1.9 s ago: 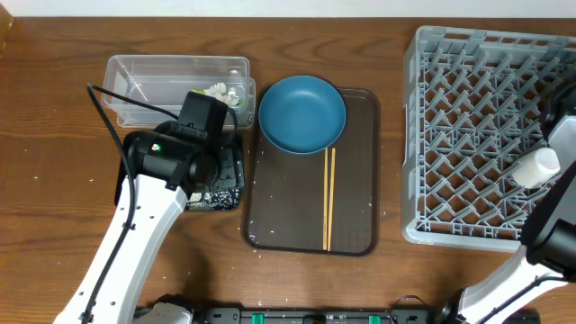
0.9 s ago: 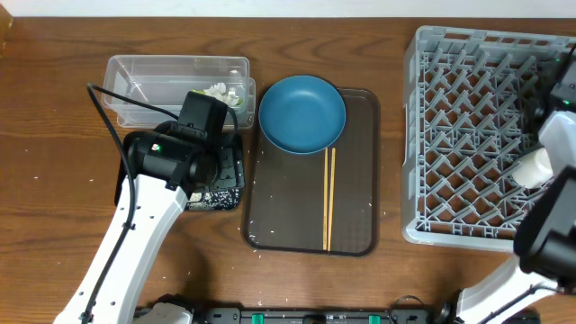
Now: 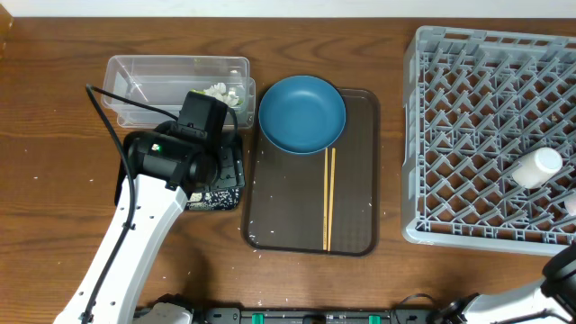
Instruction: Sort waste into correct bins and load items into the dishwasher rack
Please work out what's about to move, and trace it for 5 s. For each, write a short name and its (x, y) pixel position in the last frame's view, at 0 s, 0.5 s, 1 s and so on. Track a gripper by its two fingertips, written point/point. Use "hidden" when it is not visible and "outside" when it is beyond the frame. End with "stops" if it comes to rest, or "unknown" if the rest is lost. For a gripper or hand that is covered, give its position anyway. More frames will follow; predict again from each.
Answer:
robot's right gripper: outside outside outside outside outside outside outside outside outside (568, 105)/outside (466, 90)/(495, 94)

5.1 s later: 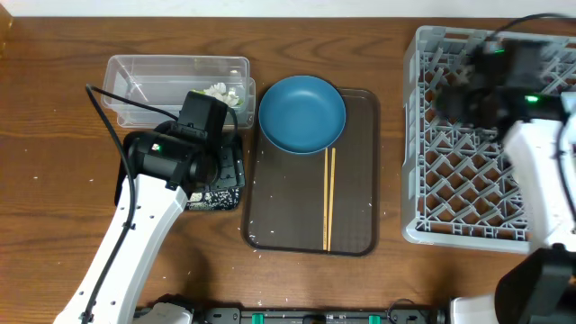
wooden chopstick: (331, 199) (331, 199) (331, 199) (332, 199) (335, 199) (344, 200) (384, 172) (414, 165) (426, 167) stops
robot's right gripper: (431, 104)/(458, 108) (340, 169)/(363, 166) (333, 193)/(354, 193) (333, 190)/(353, 191) (331, 197)/(351, 198) (345, 198)/(345, 198) (384, 172)/(384, 172) (440, 154)/(440, 154) (422, 145)/(441, 146) (350, 157)/(369, 156) (325, 201)/(337, 200)

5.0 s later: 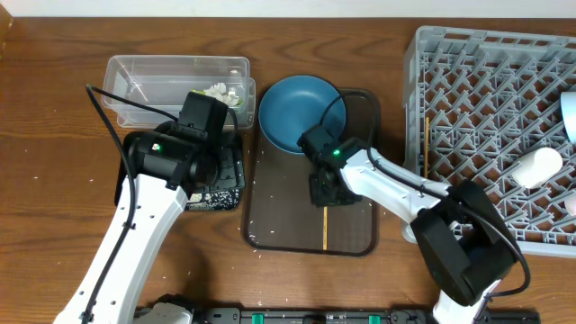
blue plate: (302, 114) (302, 114) (302, 114) (302, 114) (302, 114) (302, 114) (302, 114) (305, 116) (310, 119) (417, 90) (549, 52)
wooden chopstick: (326, 199) (353, 185) (401, 147) (425, 159) (429, 165) stops
robot's right gripper: (325, 201)/(337, 200) (347, 195)/(347, 195) (409, 135)/(409, 135) (433, 152)/(433, 152) (425, 161)/(434, 162) (428, 144)/(443, 145) (370, 99)/(391, 98) (341, 122)/(356, 124) (349, 128)/(349, 128) (478, 53)/(478, 53) outside

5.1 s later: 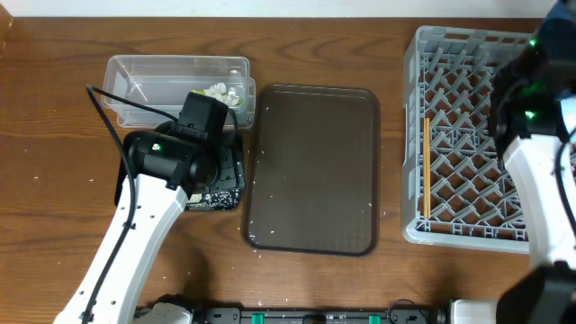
blue plate: (567, 47) (549, 70) (518, 76) (499, 86) (491, 87) (460, 96) stops
robot's left gripper: (196, 179)/(235, 174) (196, 179)/(235, 174) (196, 179)/(235, 174) (196, 179)/(235, 174) (196, 179)/(235, 174) (197, 177)/(236, 172) (199, 168)/(238, 166) (190, 193)/(229, 192) (175, 206)/(224, 208) stops
robot's right gripper: outside outside (529, 80)/(535, 79) (501, 95)/(521, 91) (490, 80)/(530, 79) (446, 96)/(492, 97) (430, 126)/(474, 138) (439, 169)/(488, 185) (455, 189)/(509, 204) (450, 214)/(503, 230) (450, 212)/(504, 227)

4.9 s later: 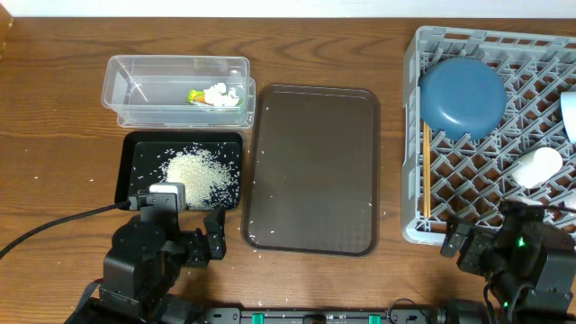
robot's left gripper: (174, 206)/(223, 209) (174, 207)/(223, 209) (174, 207)/(223, 209) (174, 207)/(223, 209) (174, 207)/(223, 209) (174, 207)/(223, 209) (157, 207)/(207, 203) (157, 190)/(202, 184) (160, 186)/(205, 182) stops
robot's right gripper: (451, 215)/(504, 231) (435, 194)/(485, 200) (432, 177)/(481, 182) (424, 184)/(473, 185) stops

